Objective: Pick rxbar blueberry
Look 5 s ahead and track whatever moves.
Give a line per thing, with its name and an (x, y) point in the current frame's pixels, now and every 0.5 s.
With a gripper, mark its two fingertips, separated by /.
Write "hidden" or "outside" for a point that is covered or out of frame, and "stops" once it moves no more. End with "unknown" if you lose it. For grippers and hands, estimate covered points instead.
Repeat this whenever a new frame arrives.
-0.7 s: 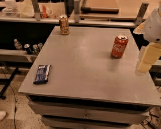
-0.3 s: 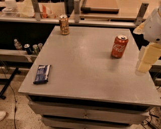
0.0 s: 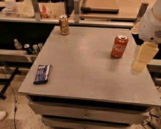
robot gripper: (135, 74)/(131, 32) (115, 74)/(119, 33) (94, 77)/(107, 37) (90, 75)/(106, 36) (77, 74)/(97, 38) (61, 74)/(85, 43) (50, 75)/(80, 48) (41, 75)/(76, 52) (33, 76)/(70, 55) (26, 77)/(64, 57) (22, 80)/(60, 60)

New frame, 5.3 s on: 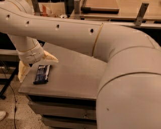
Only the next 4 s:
dark blue RXBAR snack bar: (42, 74) (42, 74) (42, 75) (41, 76) (40, 78) (42, 77) (43, 76) (47, 69) (50, 63)
robot gripper: (21, 81)/(58, 61) (24, 83)/(57, 65) (28, 82)/(54, 68) (31, 80)/(51, 70) (32, 79)/(46, 72) (34, 78)/(47, 70) (35, 77)/(49, 69) (39, 71)/(52, 63) (42, 64)/(56, 57)

